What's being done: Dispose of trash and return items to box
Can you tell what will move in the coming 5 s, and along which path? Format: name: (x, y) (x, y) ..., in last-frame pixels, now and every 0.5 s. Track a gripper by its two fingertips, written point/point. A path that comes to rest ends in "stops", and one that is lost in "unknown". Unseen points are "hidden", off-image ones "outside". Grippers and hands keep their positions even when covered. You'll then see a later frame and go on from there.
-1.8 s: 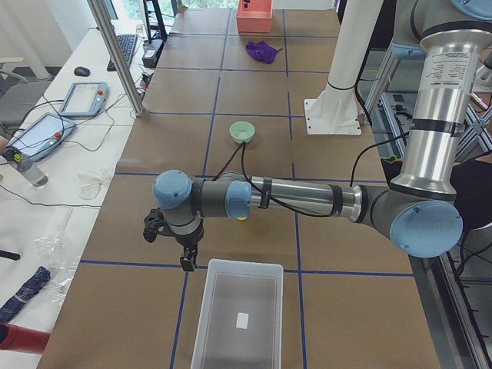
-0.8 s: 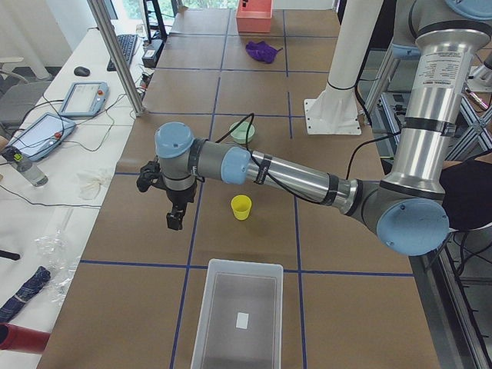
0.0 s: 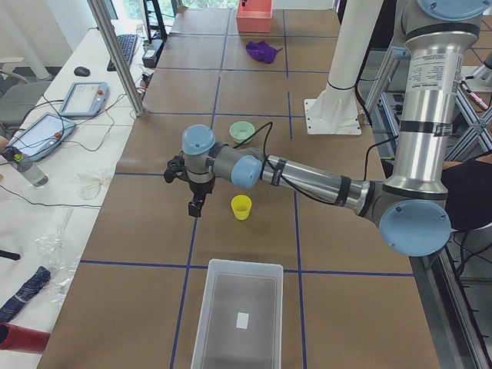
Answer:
yellow cup: (241, 208) (241, 208) (241, 208) (241, 208) (241, 208) (240, 203) (236, 195) (230, 184) (218, 184) (207, 183) (200, 191)
robot's left gripper: (198, 215)/(209, 194) (224, 219)/(230, 197) (231, 221)/(235, 200) (236, 223)/(240, 204) (238, 222)/(241, 208) (238, 212)/(239, 211) (236, 199)/(237, 199) (226, 189)/(226, 188) (206, 182)/(206, 181) (200, 185)/(200, 184) (193, 198)/(194, 198)
robot's right gripper: (244, 8)/(246, 3) (244, 7)/(246, 3) (244, 7)/(246, 3) (244, 7)/(246, 3) (244, 8)/(246, 3) (241, 8)/(243, 5) (242, 16)/(244, 12) (244, 27)/(246, 23) (249, 44)/(252, 38) (255, 56)/(258, 49) (260, 59)/(263, 52)

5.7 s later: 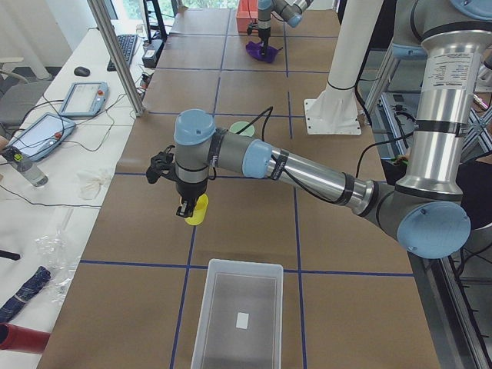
yellow cup: (195, 209) (195, 234) (212, 253) (231, 271) (235, 275) (238, 279) (241, 282) stops
purple cloth: (263, 52) (262, 52) (260, 42) (257, 31) (254, 24) (250, 17) (248, 10) (248, 9) (247, 7) (245, 4) (243, 1)
robot's left gripper: (189, 217)/(190, 216) (188, 242)/(188, 241) (201, 259)/(201, 258) (226, 279)/(226, 278) (229, 301)/(230, 300) (236, 297)/(236, 296) (239, 291)/(239, 290) (235, 293)/(238, 282) (236, 287)/(246, 261) (226, 270)/(236, 243) (200, 231)/(206, 204)
robot's right gripper: (264, 59)/(266, 54) (265, 55)/(265, 55) (262, 41)/(262, 41) (257, 22)/(257, 21) (253, 8)/(253, 8) (251, 1)/(251, 1) outside outside outside outside outside

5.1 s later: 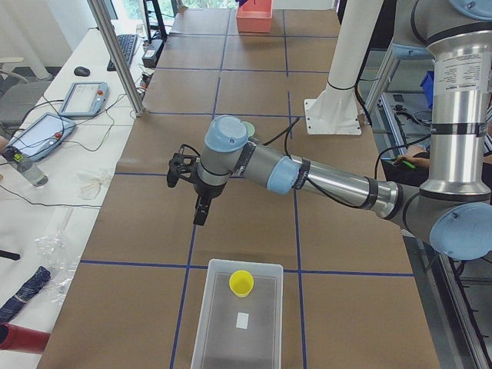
light green bowl: (242, 132) (242, 132) (242, 132) (242, 132) (242, 132) (242, 132) (242, 132) (241, 130) (237, 124) (233, 117) (225, 119)
purple cloth: (243, 0) (246, 2) (250, 4) (252, 7) (253, 11) (254, 14) stops
robot's left gripper: (197, 222)/(203, 196) (203, 187)/(209, 165) (215, 158)/(217, 137) (224, 142)/(224, 124) (234, 146)/(233, 130) (242, 147)/(240, 132) (246, 149)/(244, 134) (247, 150)/(246, 138) (246, 143)/(246, 142) (243, 131)/(243, 131) (225, 126)/(225, 126)
robot's right gripper: outside outside outside outside outside outside outside (247, 1)/outside (247, 1)/outside (248, 2)/outside (245, 5)/outside

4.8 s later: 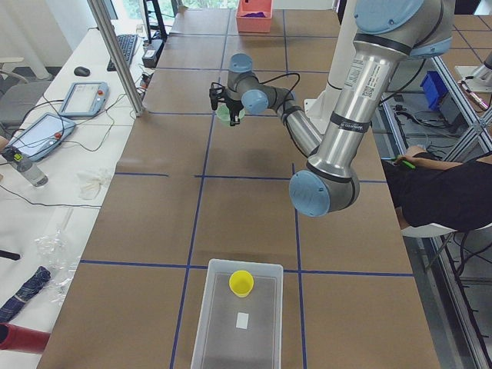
light green bowl: (230, 113) (215, 132) (200, 151) (187, 190) (182, 248) (213, 299) (234, 330) (237, 340) (239, 347) (240, 351) (240, 351)
robot's left gripper: (232, 126)/(232, 126) (212, 132)/(212, 131) (198, 154)/(198, 154) (177, 198)/(177, 198) (173, 267)/(173, 266) (211, 316)/(211, 315) (233, 353)/(233, 352) (235, 362)/(234, 352) (210, 344)/(209, 309) (183, 286)/(184, 254) (185, 251)/(191, 224)
robot's right gripper: (247, 4)/outside (240, 8)/(242, 2) (238, 8)/(240, 4) (240, 7)/(241, 3) stops

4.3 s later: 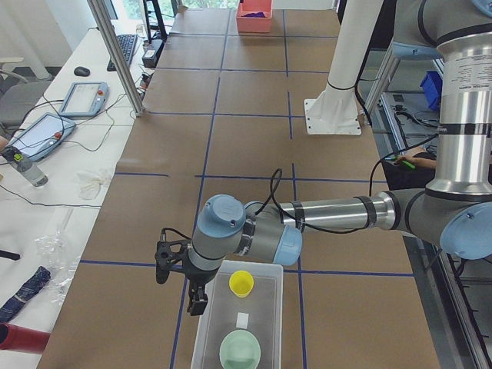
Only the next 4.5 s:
robot's left gripper: (191, 310)/(190, 277) (180, 258)/(185, 230) (191, 252)/(197, 226) (198, 258)/(205, 232) (205, 264)/(211, 237) stops

